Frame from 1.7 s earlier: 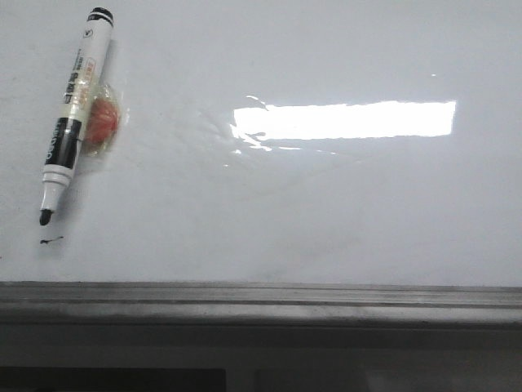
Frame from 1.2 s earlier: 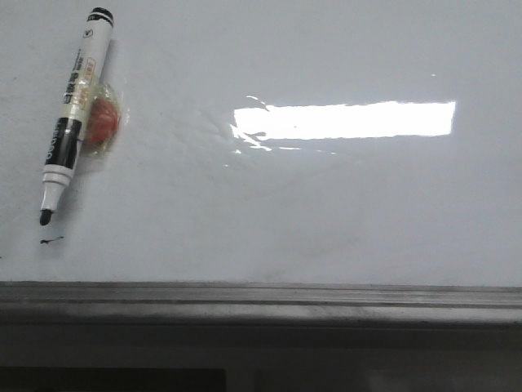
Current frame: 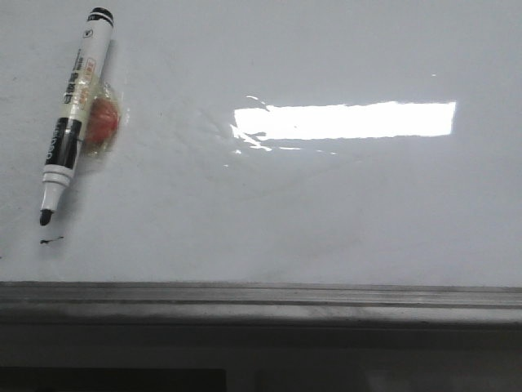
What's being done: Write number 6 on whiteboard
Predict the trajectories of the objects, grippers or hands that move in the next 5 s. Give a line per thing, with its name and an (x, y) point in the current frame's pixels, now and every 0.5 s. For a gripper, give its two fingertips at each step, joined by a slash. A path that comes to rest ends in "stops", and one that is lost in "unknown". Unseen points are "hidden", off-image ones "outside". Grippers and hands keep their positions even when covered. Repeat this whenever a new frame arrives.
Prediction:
black and white marker with taped red magnet: (80, 113) (80, 113) (80, 113) (80, 113) (80, 113) (80, 113) (76, 108) (70, 101) (106, 126) (163, 127) (194, 107)
left gripper: outside outside outside outside outside (41, 140)/(0, 155) (54, 142)/(21, 148) (75, 147)/(55, 136) (103, 183)/(79, 163) (144, 211)/(113, 177) (164, 206)/(132, 162)

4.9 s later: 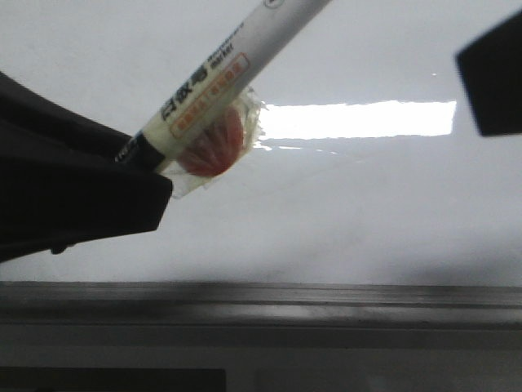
black and white marker with taped red magnet: (194, 106) (193, 109) (207, 94) (244, 55) (281, 15) (271, 104) (237, 74) (201, 64) (184, 77) (108, 114) (75, 144)
left gripper: (165, 205)/(132, 162) (163, 209)/(131, 164) (162, 211)/(130, 165) outside outside outside outside (149, 163)/(117, 110) (161, 175)/(128, 141) (110, 174)/(84, 160) (87, 189)/(59, 194)
right gripper: (468, 95)/(520, 118) (274, 94)/(344, 108) (178, 78)/(248, 85) (230, 39)/(278, 43) (281, 0)/(308, 0) (254, 86)/(291, 90) (217, 51)/(267, 58) (175, 33)/(243, 44) (165, 37)/(248, 51) (131, 23)/(273, 61) (129, 24)/(271, 61)

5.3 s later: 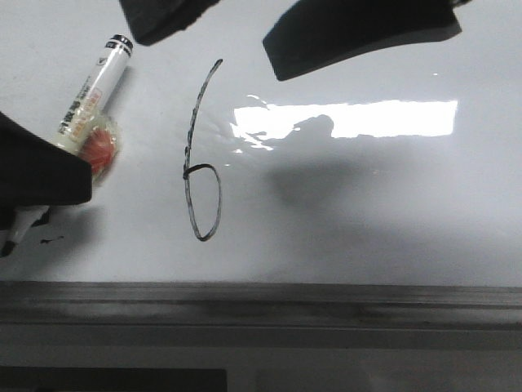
black and white marker with taped red magnet: (73, 142) (72, 142) (72, 143) (81, 150) stops
left gripper: (91, 182)/(54, 201) (100, 181)/(49, 211) (108, 180)/(44, 221) (84, 138)/(23, 191) outside outside outside outside outside outside outside
right gripper: (130, 24)/(271, 61) (130, 24)/(271, 61) (130, 24)/(271, 61) (146, 25)/(265, 57) outside outside outside outside outside outside outside

